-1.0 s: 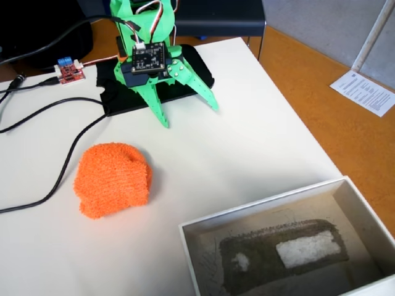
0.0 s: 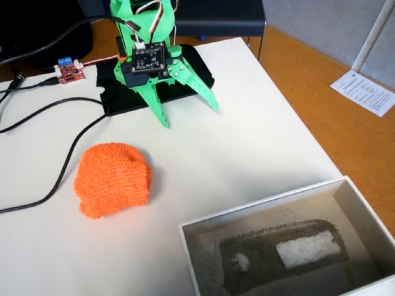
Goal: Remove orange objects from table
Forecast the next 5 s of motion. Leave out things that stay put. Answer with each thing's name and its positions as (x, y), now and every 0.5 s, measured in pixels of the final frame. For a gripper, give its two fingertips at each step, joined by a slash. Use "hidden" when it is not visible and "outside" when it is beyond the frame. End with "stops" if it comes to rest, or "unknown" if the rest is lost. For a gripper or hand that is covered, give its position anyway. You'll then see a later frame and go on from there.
fuzzy orange sock: (113, 179) (113, 179) (113, 179) (113, 179) (113, 179) (113, 179) (113, 179) (113, 179) (115, 176) (112, 170) (98, 168)
green gripper: (167, 127)/(217, 110) (167, 127)/(217, 110) (167, 127)/(217, 110) (167, 127)/(217, 110) (162, 126)/(222, 106) (154, 124)/(230, 98) (134, 126)/(216, 107) (88, 147)/(147, 165) (87, 161)/(146, 183) (100, 161)/(148, 178) (100, 162)/(116, 168)

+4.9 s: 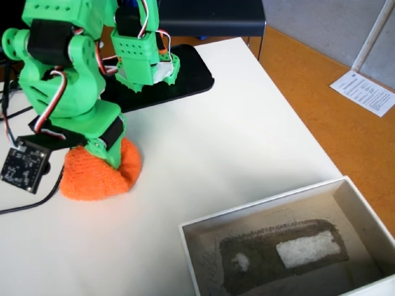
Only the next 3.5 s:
fuzzy orange sock: (101, 168) (86, 165) (120, 118) (242, 192) (324, 230) (348, 217) (333, 220) (314, 224)
green gripper: (102, 162)/(117, 169) (92, 160)/(110, 163) (138, 142)/(167, 135) (236, 225)/(259, 213) (309, 269)/(327, 254) (343, 253)/(358, 238) (319, 247)/(336, 234) (299, 251)/(316, 238)

